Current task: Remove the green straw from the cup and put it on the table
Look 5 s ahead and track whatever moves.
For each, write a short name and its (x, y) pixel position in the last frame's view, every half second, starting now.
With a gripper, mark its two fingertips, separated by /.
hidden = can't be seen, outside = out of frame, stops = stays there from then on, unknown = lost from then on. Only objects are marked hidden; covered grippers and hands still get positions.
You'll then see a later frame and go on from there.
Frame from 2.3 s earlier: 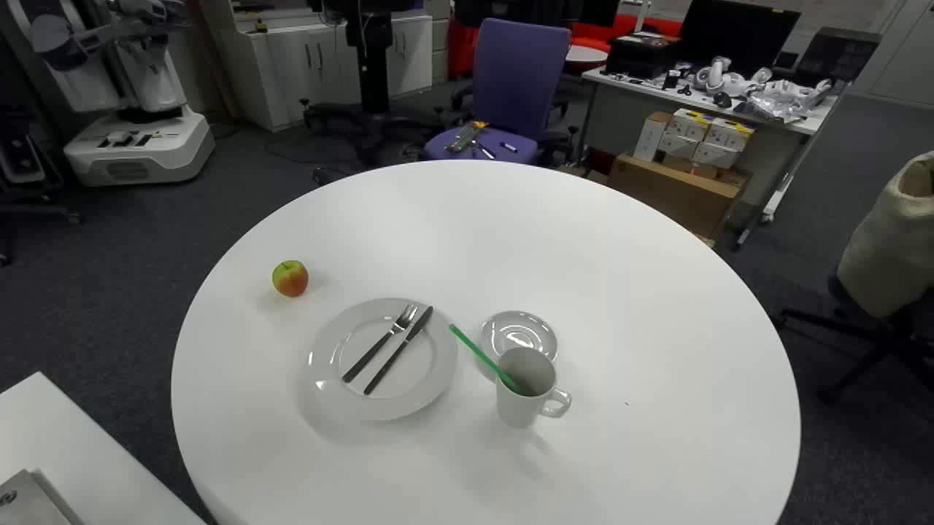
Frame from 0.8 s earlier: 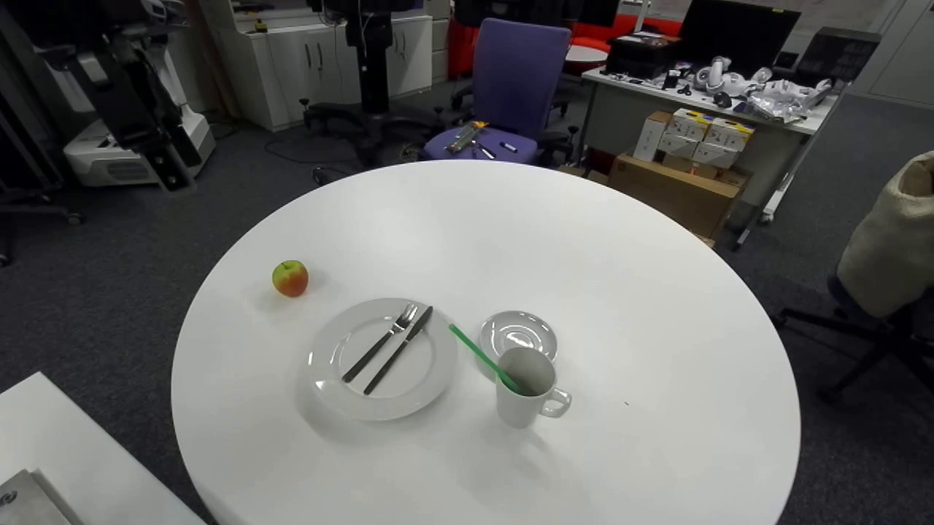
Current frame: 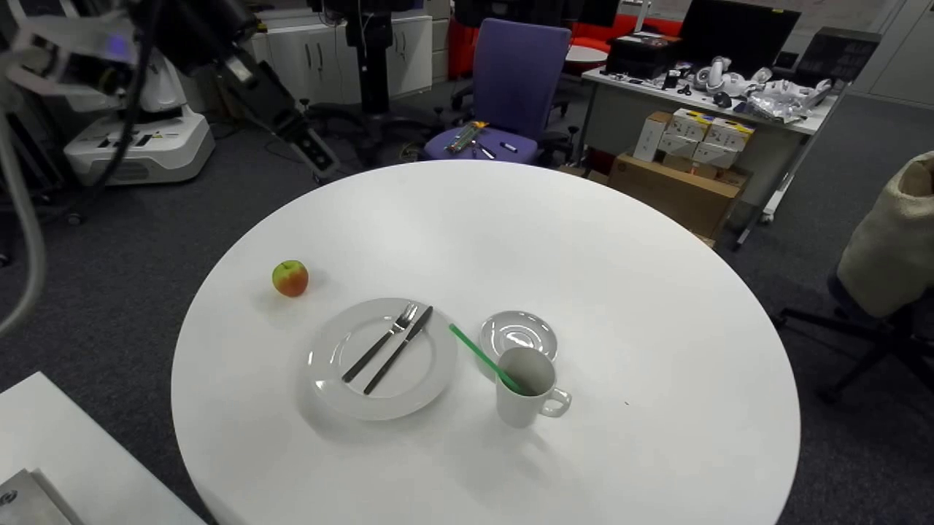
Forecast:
gripper: (332, 168)/(320, 156) (411, 198)/(407, 169) (429, 222)/(435, 188) (431, 256)/(443, 218) (429, 248)/(443, 210) (417, 232)/(446, 190) (409, 289)/(462, 240) (456, 353)/(493, 310) (469, 341)/(483, 300) (464, 371)/(471, 339) (472, 346)/(485, 306)

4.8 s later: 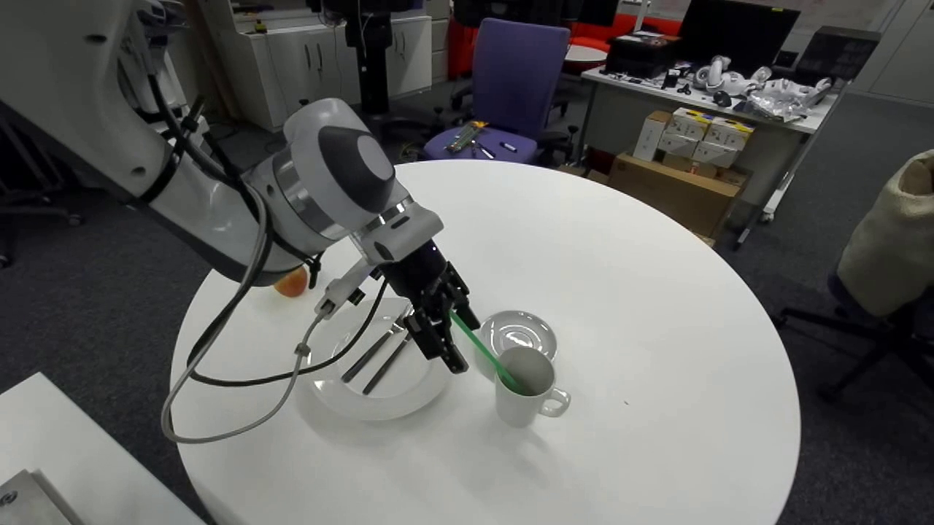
gripper: (464, 368)/(475, 329) (475, 321)/(495, 280) (439, 336)/(462, 294) (437, 346)/(463, 302) (459, 348)/(479, 314) (458, 349)/(480, 313) (448, 347)/(475, 302) (445, 348)/(472, 303) (443, 348)/(468, 303) (452, 344)/(467, 317) (461, 332)/(462, 331)

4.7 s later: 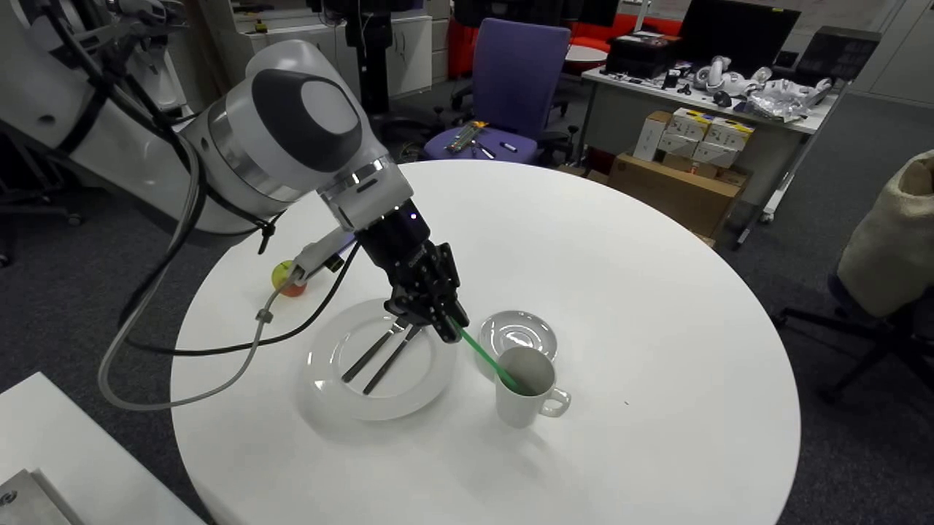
green straw: (490, 360) (490, 353) (474, 313) (440, 278) (412, 260) (394, 268) (389, 288) (390, 324) (372, 380) (336, 441) (333, 450)
gripper: (457, 340)/(465, 324) (461, 320)/(461, 319) (438, 268)/(438, 267) (385, 237)/(385, 236) (363, 226)/(363, 226) (346, 248)/(346, 248) (344, 259)/(343, 259) (353, 258)/(353, 258) (344, 324)/(344, 323) (337, 398)/(337, 398) (350, 388)/(351, 388)

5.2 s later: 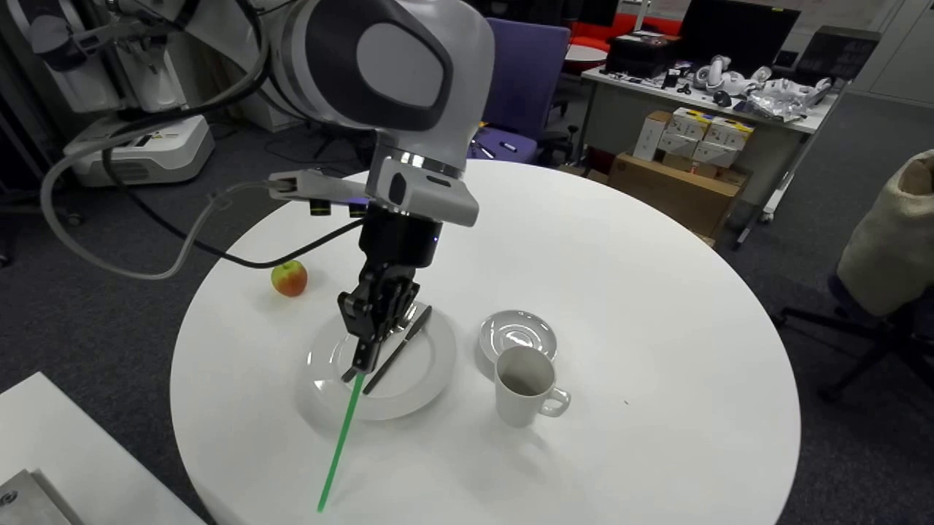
green straw: (343, 435) (423, 382) (487, 373) (518, 368) (549, 363) (576, 350) (585, 305) (595, 260) (598, 233) (590, 231) (578, 234)
gripper: (366, 373)/(367, 373) (431, 333)/(431, 333) (477, 321)/(478, 321) (484, 330)/(485, 330) (494, 328)/(494, 328) (510, 293)/(510, 293) (518, 220)/(519, 220) (504, 216)/(504, 216) (503, 194)/(503, 194) (517, 188)/(517, 188) (508, 202)/(508, 202)

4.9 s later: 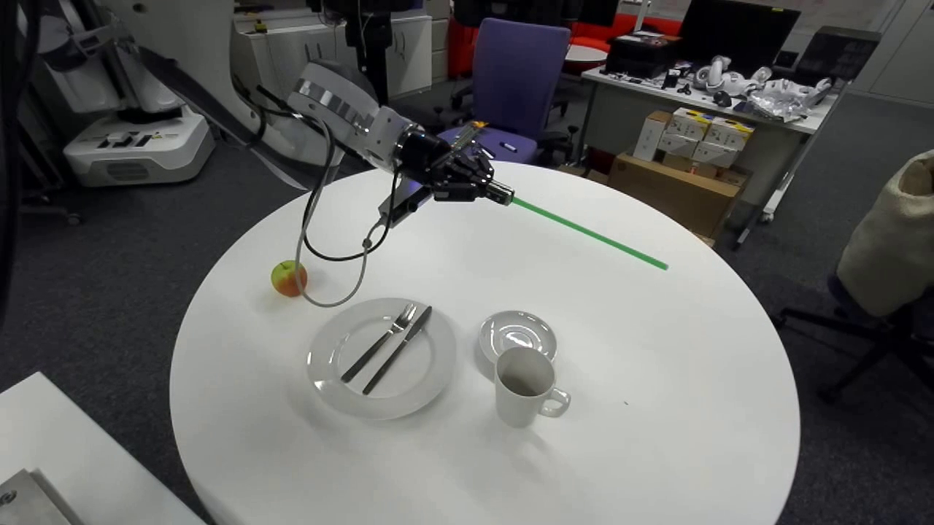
green straw: (584, 230) (564, 245) (544, 260) (527, 268) (512, 279) (517, 286) (528, 285) (524, 292) (525, 291) (530, 293) (536, 295)
gripper: (512, 198)/(512, 198) (498, 216)/(499, 216) (491, 229)/(492, 229) (474, 238)/(474, 238) (470, 242)/(471, 241) (476, 247)/(476, 247) (486, 246)/(486, 246) (487, 251)/(494, 246) (480, 254)/(498, 242) (488, 253)/(508, 240) (489, 258)/(514, 242)

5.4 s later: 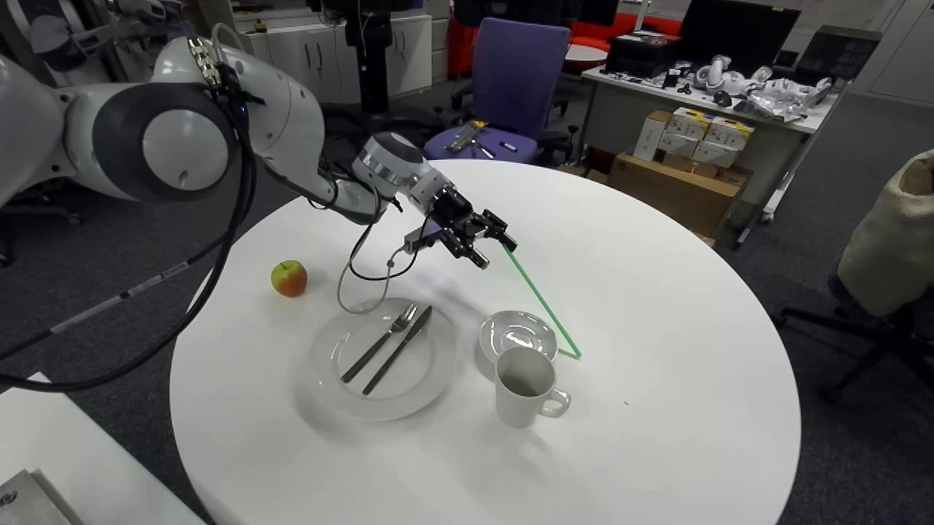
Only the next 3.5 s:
gripper: (489, 264)/(514, 248) (491, 265)/(517, 241) (488, 262)/(513, 231) (473, 248)/(494, 219) (457, 207)/(472, 174) (442, 184)/(457, 145) (388, 219)/(411, 180) (310, 237)/(341, 207)

